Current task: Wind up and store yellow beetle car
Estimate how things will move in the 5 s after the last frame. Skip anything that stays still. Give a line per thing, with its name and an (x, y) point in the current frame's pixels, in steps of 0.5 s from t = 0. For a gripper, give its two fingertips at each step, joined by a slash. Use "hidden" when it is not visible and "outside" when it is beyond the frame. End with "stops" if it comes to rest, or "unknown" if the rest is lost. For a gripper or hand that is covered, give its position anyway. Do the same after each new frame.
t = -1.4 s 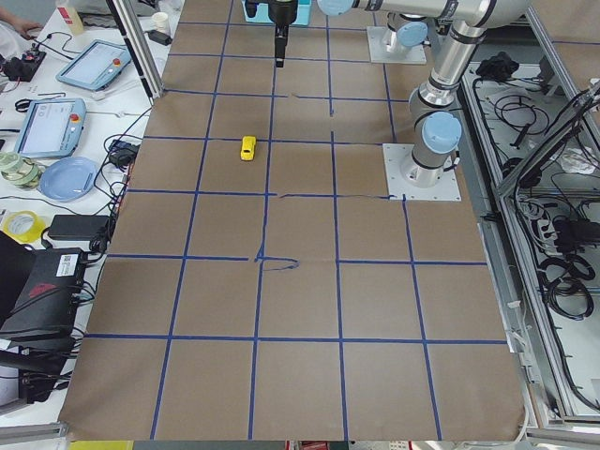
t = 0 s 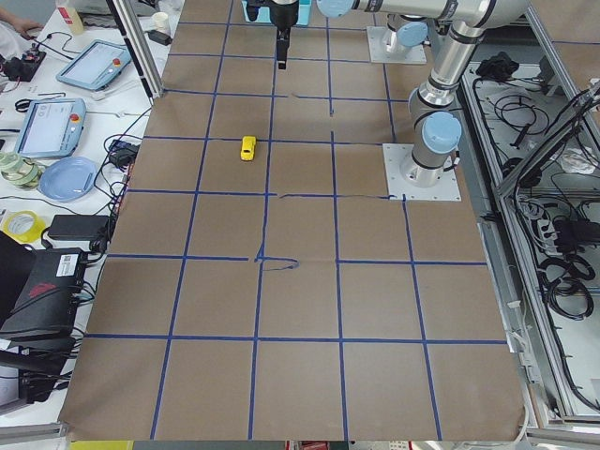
robot's left gripper: (282, 69)/(284, 50) (282, 70)/(284, 51) (280, 70)/(285, 51) (280, 70)/(285, 51) (280, 70)/(285, 51) (280, 70)/(285, 51) (281, 70)/(285, 51) (280, 70)/(285, 51) (265, 84)/(277, 66) (254, 106)/(271, 91) (245, 120)/(267, 111)

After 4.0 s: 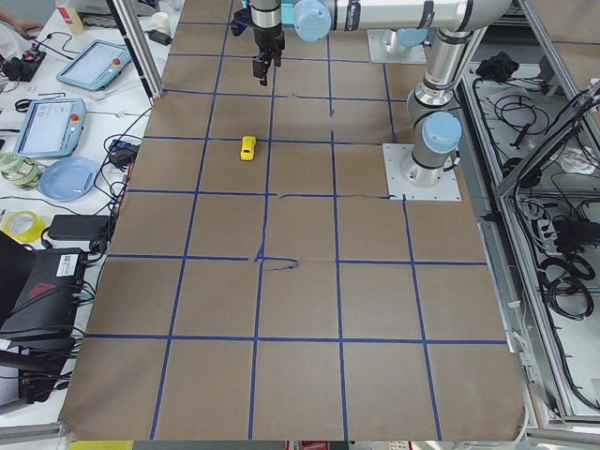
yellow beetle toy car: (248, 148) (248, 148) (248, 148) (248, 148) (248, 148) (248, 148) (248, 148) (247, 149) (247, 154) (247, 160) (248, 165)
robot's left gripper: (265, 85)/(277, 68) (254, 107)/(271, 92) (245, 121)/(267, 112) (239, 137)/(262, 134) (237, 142)/(258, 143) (236, 142)/(257, 143) (238, 143)/(257, 143) (241, 145)/(255, 145) (242, 149)/(253, 149) (243, 155)/(254, 155) (244, 164)/(255, 164)

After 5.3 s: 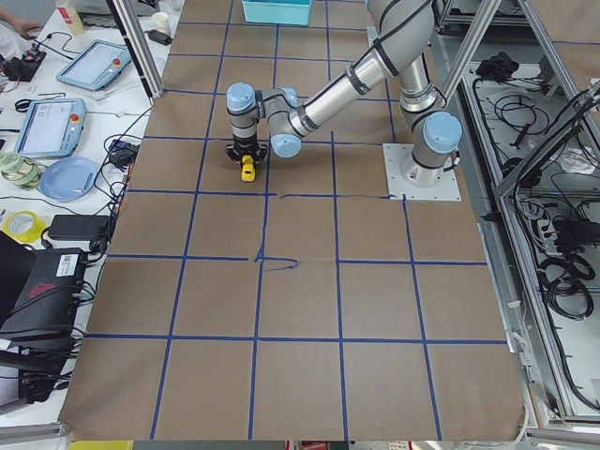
yellow beetle toy car: (248, 169) (249, 171) (249, 173) (250, 169) (257, 126) (263, 87) (263, 78) (264, 69) (264, 62) stops
robot's left gripper: (244, 168)/(255, 168) (243, 178)/(254, 178) (243, 186)/(255, 186) (236, 184)/(260, 185) (234, 175)/(259, 174) (242, 132)/(266, 127) (253, 102)/(272, 89) (270, 85)/(278, 67) (282, 75)/(283, 57) (282, 72)/(283, 54) (273, 69)/(276, 51)
robot's right gripper: outside outside outside outside outside outside outside (279, 1)/outside (283, 19)/(269, 11) (276, 40)/(258, 36) (274, 54)/(255, 52)

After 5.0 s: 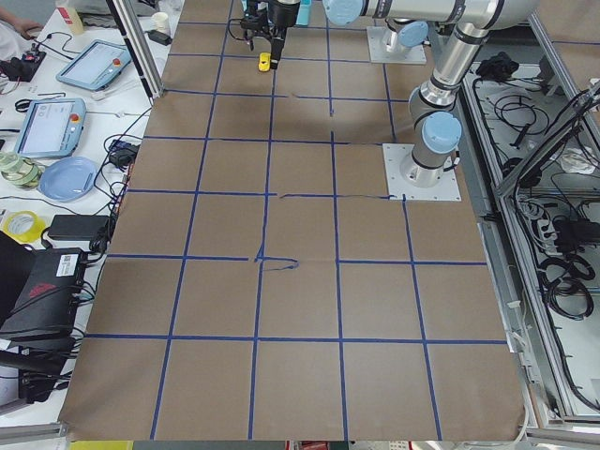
yellow beetle toy car: (264, 62) (265, 62) (265, 62) (262, 55) (257, 45) hidden hidden hidden hidden hidden hidden
robot's right gripper: (274, 54)/(255, 52) (276, 59)/(257, 58) (277, 65)/(260, 64) (273, 64)/(263, 64) (266, 51)/(255, 50) (259, 19)/(249, 16) outside outside outside (289, 2)/outside (290, 11)/(282, 8)

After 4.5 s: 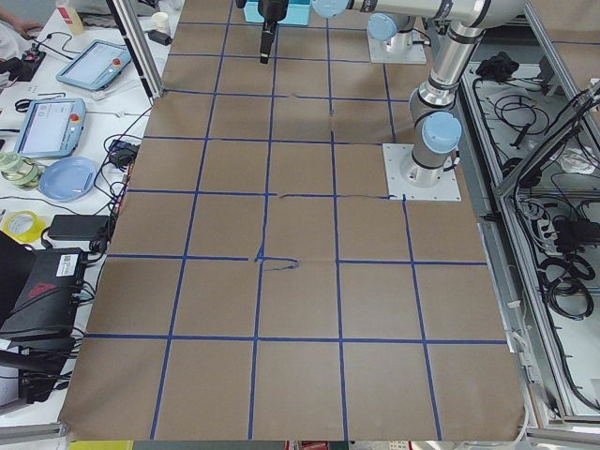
robot's right gripper: (289, 1)/outside (290, 11)/(282, 8) (292, 10)/(280, 4) outside outside outside outside outside outside stops

